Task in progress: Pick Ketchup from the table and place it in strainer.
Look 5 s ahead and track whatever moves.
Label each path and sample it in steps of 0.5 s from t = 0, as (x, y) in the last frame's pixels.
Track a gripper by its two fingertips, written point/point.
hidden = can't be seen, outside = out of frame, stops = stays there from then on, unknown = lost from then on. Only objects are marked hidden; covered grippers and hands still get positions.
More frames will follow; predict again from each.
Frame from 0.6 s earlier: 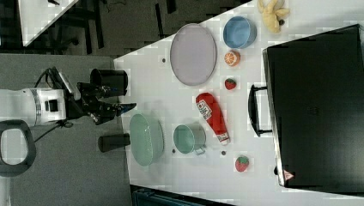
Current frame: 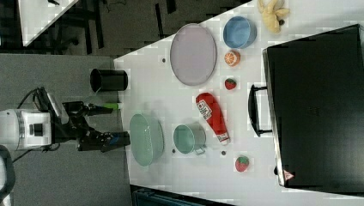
red ketchup bottle: (213, 116) (213, 116) (213, 116) (213, 116) (213, 116) (210, 117) (204, 119) (177, 124) (145, 129) (128, 133) (137, 137)
black robot gripper: (113, 110)/(128, 137) (152, 108)/(164, 119) (180, 107)/(189, 108) (190, 109)/(201, 110) (201, 111)/(213, 111) (206, 114)/(218, 114) (200, 117)/(214, 117) (175, 123)/(188, 123) (142, 130)/(156, 130) (124, 136)/(136, 136) (132, 140)/(141, 141)

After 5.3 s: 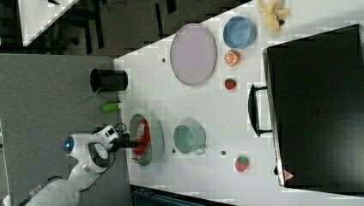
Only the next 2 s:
black robot gripper: (136, 143)/(143, 145) (112, 128)/(124, 134) (92, 115)/(107, 126) (109, 113)/(123, 134) (120, 112)/(134, 139)

